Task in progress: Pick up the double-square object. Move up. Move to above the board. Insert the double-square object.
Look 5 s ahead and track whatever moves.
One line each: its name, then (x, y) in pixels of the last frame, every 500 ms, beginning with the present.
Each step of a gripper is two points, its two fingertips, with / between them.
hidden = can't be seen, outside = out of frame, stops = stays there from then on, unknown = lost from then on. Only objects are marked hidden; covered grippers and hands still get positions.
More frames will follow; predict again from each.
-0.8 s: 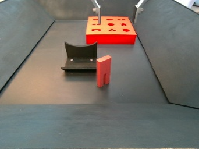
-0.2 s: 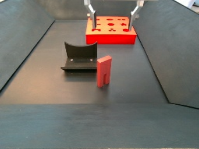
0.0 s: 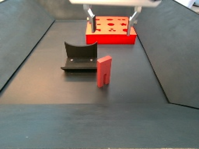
red double-square peg: (104, 71) (104, 71) (104, 71) (104, 72) (104, 72) (103, 69) (103, 59) (102, 43) (101, 23) (101, 9) hidden
gripper: (96, 32)/(125, 35) (94, 46)/(121, 52) (92, 60)/(114, 70) (98, 62)/(112, 68) (99, 62)/(109, 67) (99, 63)/(109, 67) (98, 50)/(110, 54) (97, 33)/(109, 37) (94, 6)/(109, 10) outside outside

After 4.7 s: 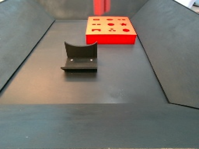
red double-square peg: (102, 5) hidden hidden hidden hidden hidden (106, 2) (107, 3) (104, 5) (104, 6) (102, 8)
gripper: outside outside outside outside outside outside outside outside outside outside (103, 1)/(103, 4)

